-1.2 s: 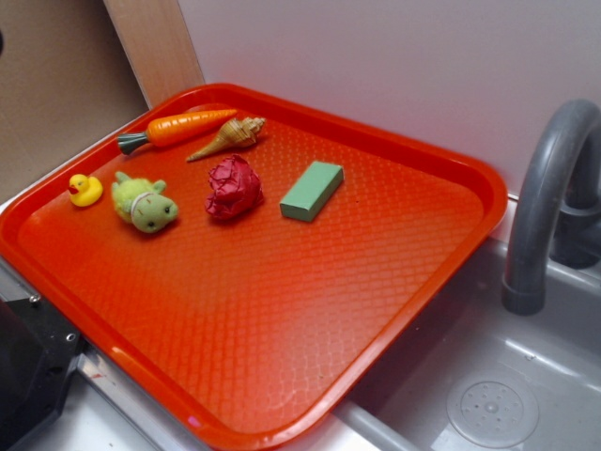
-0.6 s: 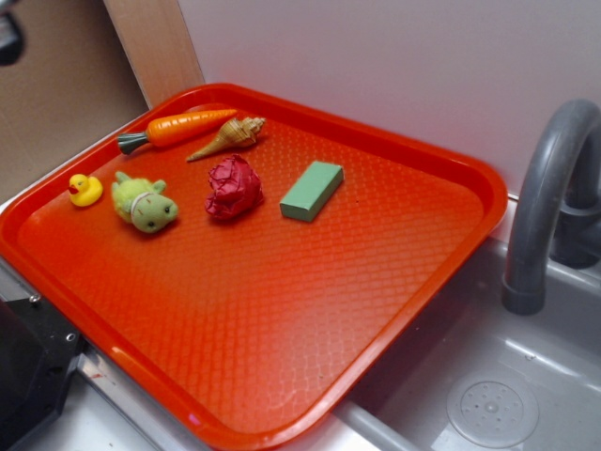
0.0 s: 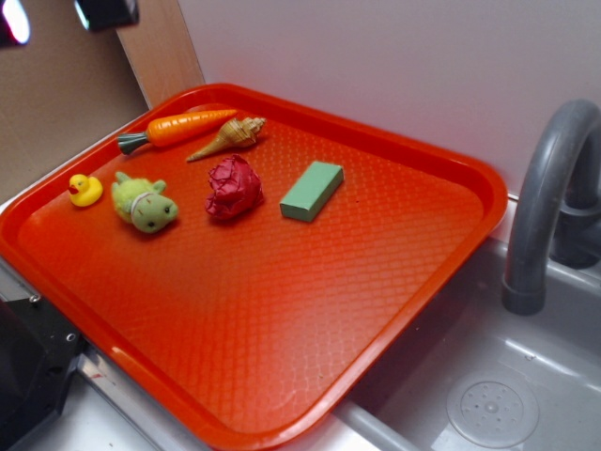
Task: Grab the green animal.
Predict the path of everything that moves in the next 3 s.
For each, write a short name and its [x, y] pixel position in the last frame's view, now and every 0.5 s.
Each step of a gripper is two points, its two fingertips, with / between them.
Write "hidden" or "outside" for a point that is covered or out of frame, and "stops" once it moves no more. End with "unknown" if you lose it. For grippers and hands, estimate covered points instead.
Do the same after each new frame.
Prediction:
green plush turtle: [144, 204] [144, 204] [144, 204] [144, 204] [144, 204] [143, 188] [138, 124]
black robot gripper: [21, 45]/[92, 31] [70, 129]/[140, 99] [86, 157]/[153, 126] [102, 185]/[166, 154] [118, 213]/[179, 182] [122, 208]/[172, 188] [119, 137]/[164, 133]

